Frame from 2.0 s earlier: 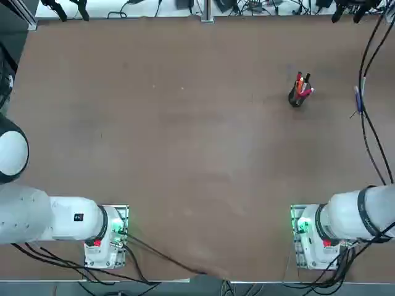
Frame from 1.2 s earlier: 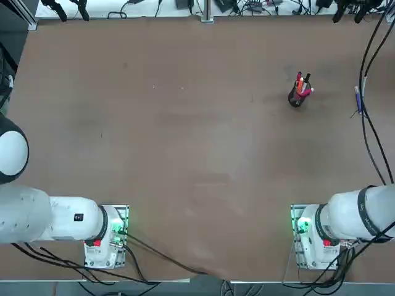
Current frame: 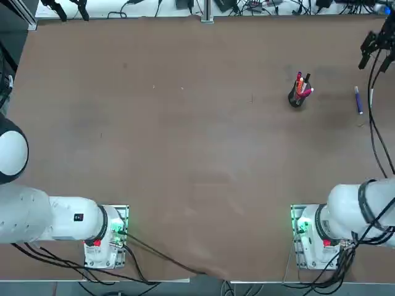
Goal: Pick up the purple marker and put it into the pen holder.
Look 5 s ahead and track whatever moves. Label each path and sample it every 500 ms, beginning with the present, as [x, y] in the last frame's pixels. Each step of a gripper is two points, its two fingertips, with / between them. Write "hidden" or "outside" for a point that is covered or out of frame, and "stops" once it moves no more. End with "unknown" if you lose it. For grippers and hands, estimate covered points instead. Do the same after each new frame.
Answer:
purple marker: [359, 100] [359, 100] [359, 100] [359, 100] [358, 100] [358, 99] [360, 90] [359, 72] [352, 62] [342, 62] [331, 65]
right gripper: [360, 68]/[382, 72] [357, 83]/[375, 86] [347, 85]/[364, 86] [349, 90]/[364, 92] [352, 93]/[362, 95] [353, 92]/[360, 93] [356, 82]/[362, 83] [356, 62]/[362, 64] [351, 52]/[357, 54] [344, 53]/[350, 55] [335, 57]/[341, 59]

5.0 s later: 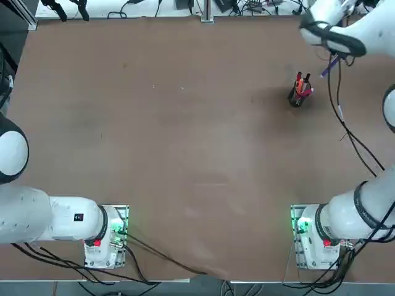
purple marker: [331, 65] [320, 70] [311, 75] [308, 80] [305, 88] [304, 91] stops
right gripper: [335, 57]/[341, 59] [323, 62]/[328, 64] [313, 66]/[318, 69] [308, 71]/[317, 73] [302, 72]/[318, 76] [300, 67]/[318, 73] [301, 62]/[319, 69] [305, 57]/[324, 64] [310, 51]/[329, 58] [316, 36]/[336, 40] [318, 26]/[338, 26]

